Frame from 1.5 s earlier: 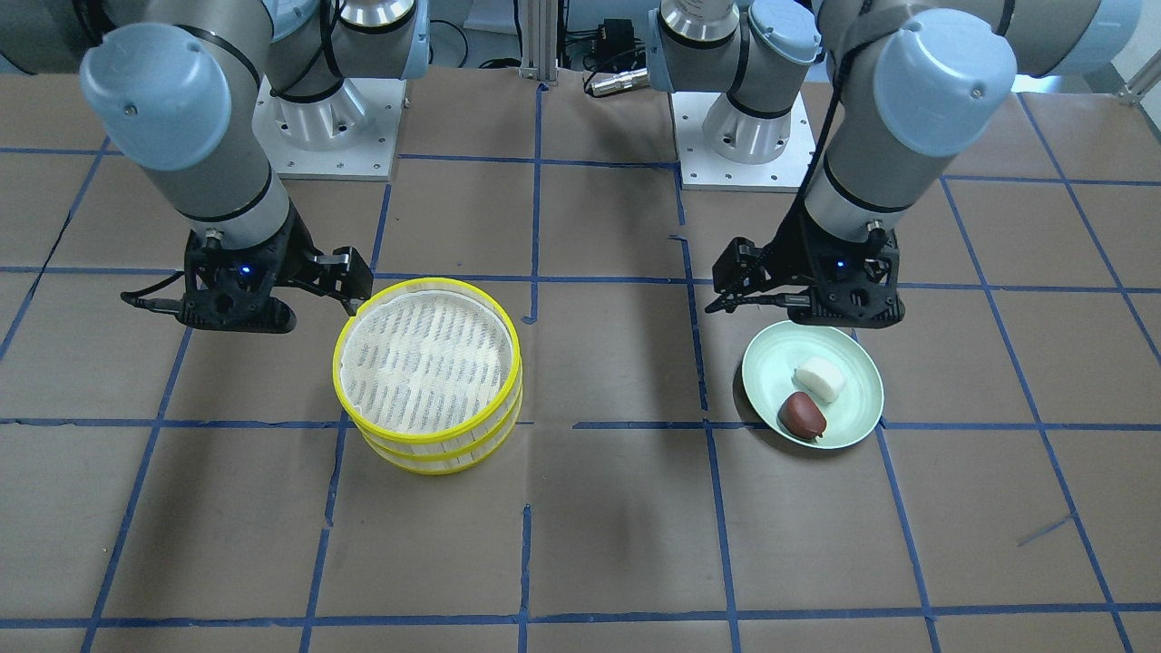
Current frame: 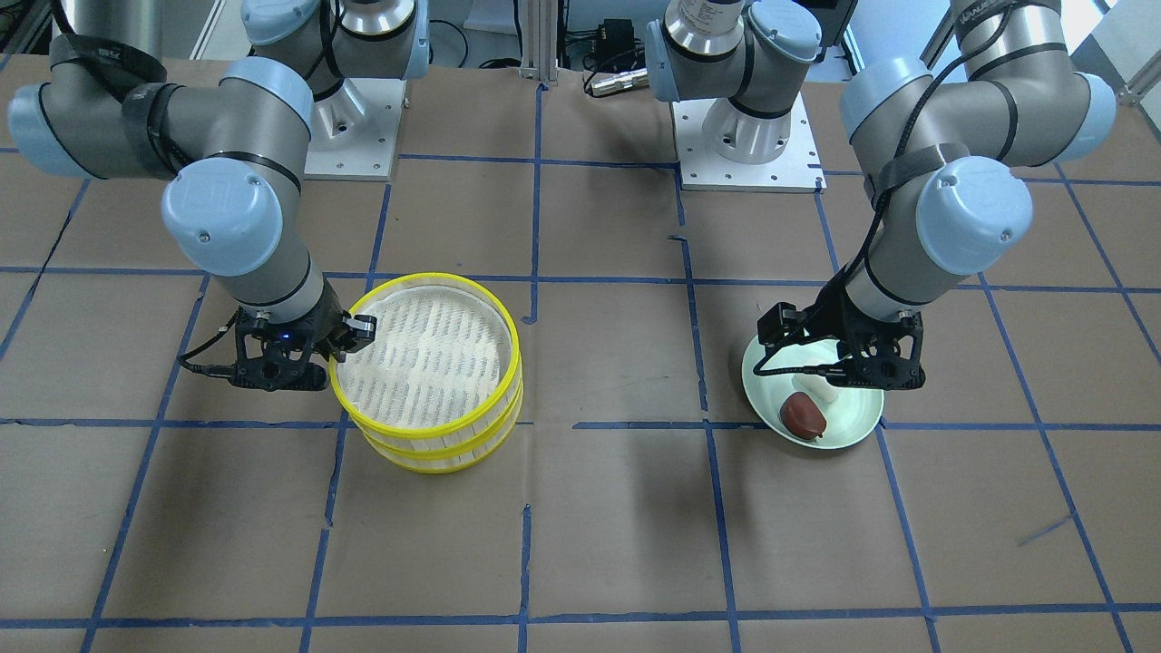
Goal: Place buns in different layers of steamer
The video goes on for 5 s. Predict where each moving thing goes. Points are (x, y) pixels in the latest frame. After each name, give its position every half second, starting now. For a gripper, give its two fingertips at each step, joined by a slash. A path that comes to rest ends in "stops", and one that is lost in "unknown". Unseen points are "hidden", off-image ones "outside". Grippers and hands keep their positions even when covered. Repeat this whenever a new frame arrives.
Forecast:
yellow-rimmed steamer layer: (426, 361) (361, 349) (297, 338) (271, 332) (265, 329) (248, 323) (246, 322) (246, 322) (248, 324) (285, 327) (327, 331)
white bun: (820, 379) (820, 379) (820, 379) (821, 378) (823, 377) (833, 371) (639, 383) (539, 386) (499, 381) stops
robot's left gripper: (837, 353)/(769, 350) (853, 375)/(791, 378) (853, 382)/(801, 392) (853, 373)/(807, 384) (837, 374)/(820, 378) (832, 378)/(827, 379) (660, 378)/(656, 379) (486, 375)/(481, 375) (513, 368)/(464, 376) (544, 371)/(488, 383) (687, 409)/(631, 422)
robot's right gripper: (340, 354)/(334, 353) (303, 349)/(296, 349) (200, 327)/(193, 327) (167, 316)/(160, 315) (165, 315)/(158, 315) (147, 313)/(139, 313) (142, 312)/(134, 313) (142, 312)/(134, 312) (145, 313)/(135, 313) (153, 313)/(143, 313) (207, 318)/(199, 318)

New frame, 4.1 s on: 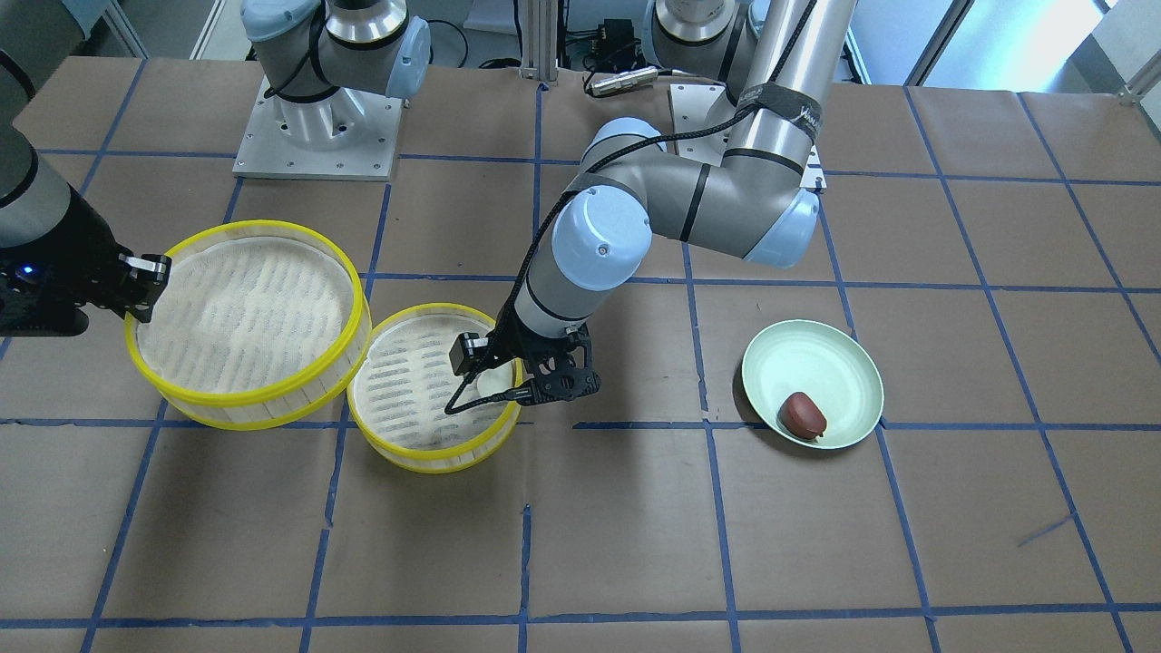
yellow-rimmed steamer layer: (249, 325) (290, 328) (332, 331) (371, 335) (383, 343) (395, 352) (406, 359) (413, 359) (420, 359) (427, 360) (435, 360)
reddish-brown bun: (802, 415) (802, 415) (802, 415) (802, 415) (801, 413) (801, 411) (803, 408) (820, 398) (838, 388) stops
robot's left gripper: (519, 368)/(467, 376) (551, 374)/(495, 386) (710, 413)/(654, 425) (844, 416)/(790, 426) (855, 408)/(808, 419) (825, 402)/(785, 413) (813, 409)/(803, 412) (830, 402)/(827, 402) (845, 392)/(842, 393) stops
robot's right gripper: (147, 313)/(136, 313) (154, 313)/(144, 313) (218, 319)/(210, 319) (280, 331)/(272, 331) (310, 345)/(302, 345) (314, 352)/(306, 352) (318, 351)/(311, 350) (324, 351)/(317, 351) (336, 353)/(328, 353) (340, 356)/(332, 356) (342, 362)/(335, 362)

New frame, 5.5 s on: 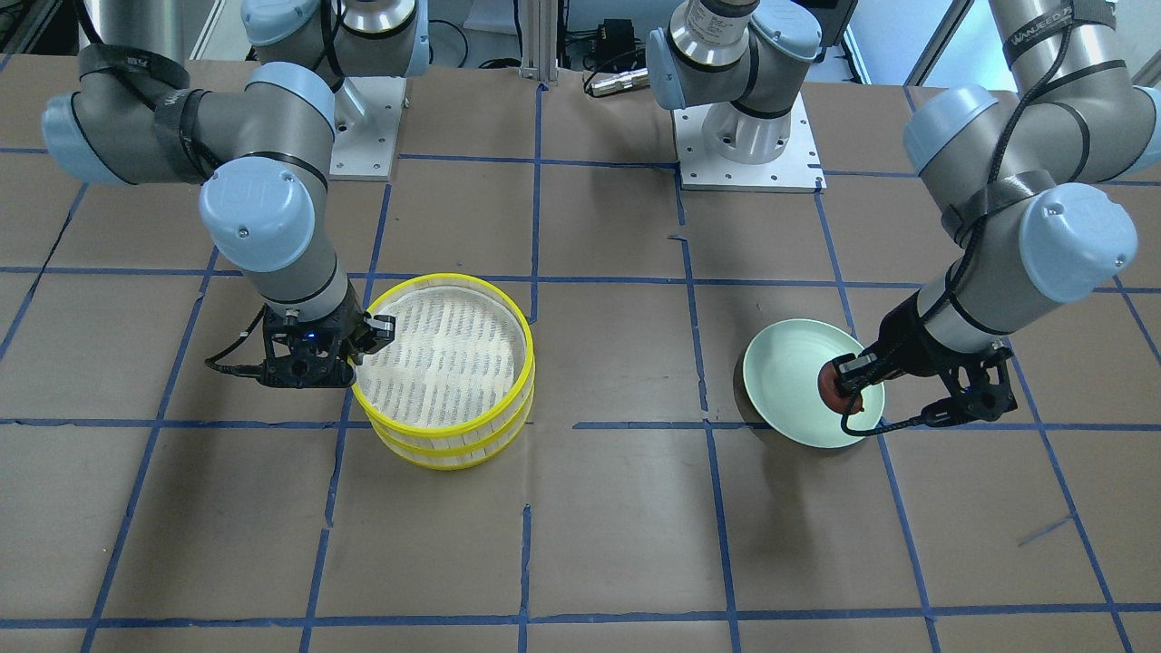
reddish-brown bun: (836, 385) (722, 381) (608, 377) (526, 367) (475, 357) (484, 356) (493, 356) stops
robot's left gripper: (843, 388)/(840, 389) (809, 392)/(805, 393) (636, 377)/(633, 378) (496, 349)/(493, 350) (476, 334)/(450, 341) (553, 330)/(484, 350) (723, 293)/(641, 300) (821, 272)/(731, 265) (839, 268)/(747, 263) stops
robot's right gripper: (358, 357)/(351, 357) (368, 359)/(324, 359) (273, 325)/(188, 320) (219, 258)/(124, 250) (228, 244)/(133, 237) (234, 246)/(138, 240) (246, 253)/(149, 247) stops

